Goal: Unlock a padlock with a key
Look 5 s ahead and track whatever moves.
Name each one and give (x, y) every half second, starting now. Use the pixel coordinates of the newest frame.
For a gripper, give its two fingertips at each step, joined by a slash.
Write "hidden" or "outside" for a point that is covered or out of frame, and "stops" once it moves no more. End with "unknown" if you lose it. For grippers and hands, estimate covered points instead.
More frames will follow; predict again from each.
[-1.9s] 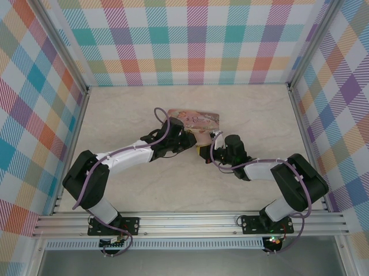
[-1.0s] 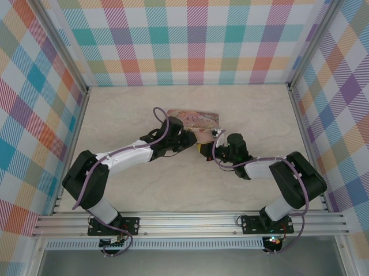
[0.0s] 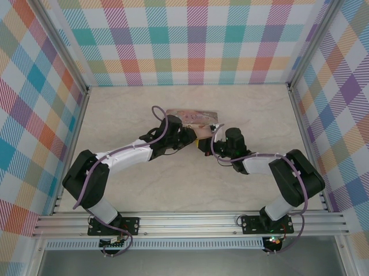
robot's left gripper: (192, 137)/(196, 135) (193, 146)/(197, 144) (190, 147)/(200, 142) (176, 144)/(187, 136) (179, 147)/(184, 139) (186, 152)/(189, 146) (189, 149)/(191, 145) stops
robot's right gripper: (196, 140)/(196, 140) (197, 149)/(197, 149) (197, 149)/(198, 149) (196, 151)/(196, 151) (193, 150)/(193, 151) (192, 150)/(193, 151) (193, 151)/(193, 151) (193, 150)/(193, 150) (195, 145)/(203, 146) (208, 139)/(227, 131) (205, 157)/(217, 140)

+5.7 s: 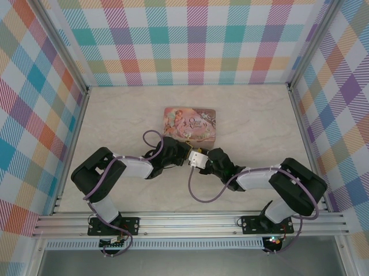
robot's right gripper: (195, 157)/(198, 150) (191, 153)/(194, 147) (192, 152)/(194, 147) (194, 151)/(196, 146) (195, 150)/(195, 148) (194, 148)/(194, 148) (194, 149)/(194, 149) (193, 150)/(194, 150) (193, 154)/(199, 149) (198, 153)/(204, 143) (196, 154)/(199, 147)

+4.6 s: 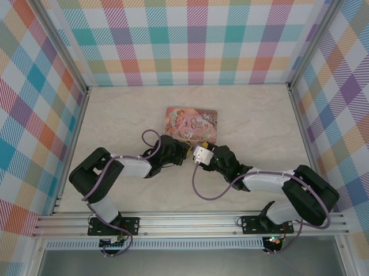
robot's right gripper: (199, 154)/(204, 144) (195, 154)/(198, 147) (194, 153)/(195, 148) (193, 150)/(194, 148) (193, 149)/(193, 148) (193, 150)/(193, 149) (192, 150)/(192, 150) (191, 150)/(191, 149) (192, 149)/(192, 149) (192, 149)/(192, 149) (190, 152)/(190, 152)

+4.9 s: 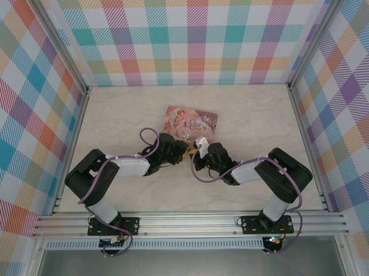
robot's right gripper: (190, 152)/(190, 151) (192, 156)/(195, 154) (192, 165)/(197, 159) (190, 155)/(195, 150) (191, 152)/(193, 150) (193, 153)/(194, 151) (193, 150)/(193, 150) stops

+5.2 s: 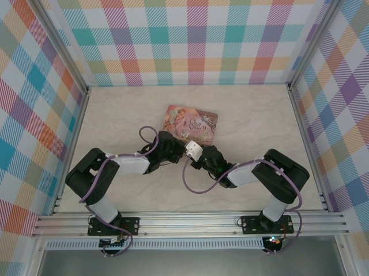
robot's right gripper: (189, 148)/(191, 146) (190, 148)/(190, 147) (188, 148)/(189, 148) (188, 147)/(189, 147) (192, 147)/(199, 143) (189, 160)/(196, 151) (194, 159)/(202, 151) (191, 158)/(198, 151) (192, 154)/(197, 150) (191, 152)/(194, 150) (192, 153)/(193, 151)

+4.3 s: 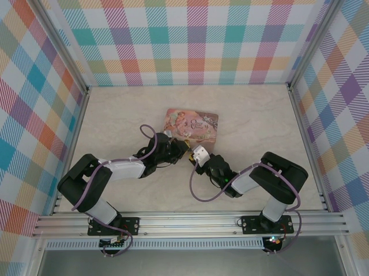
small blue padlock: (190, 151) (190, 151) (191, 151) (191, 149) (193, 144) (194, 142) (194, 142) (194, 142) (193, 142) (191, 140) (191, 144)
robot's left gripper: (189, 146)/(190, 145) (189, 146)/(190, 146) (189, 147)/(190, 147) (190, 145)/(190, 145) (193, 140)/(194, 139) (194, 139)/(195, 139) (195, 140)/(195, 139) (194, 140)/(195, 139) (194, 139)/(194, 139) (192, 137)/(192, 137) (192, 141)/(192, 140)
robot's right gripper: (191, 153)/(195, 149) (192, 152)/(193, 151) (191, 154)/(194, 150) (203, 150)/(208, 147) (200, 153)/(203, 153) (198, 147)/(200, 148) (197, 145)/(199, 146) (197, 146)/(199, 147) (196, 145)/(197, 145) (194, 142)/(195, 142) (201, 148)/(206, 150)

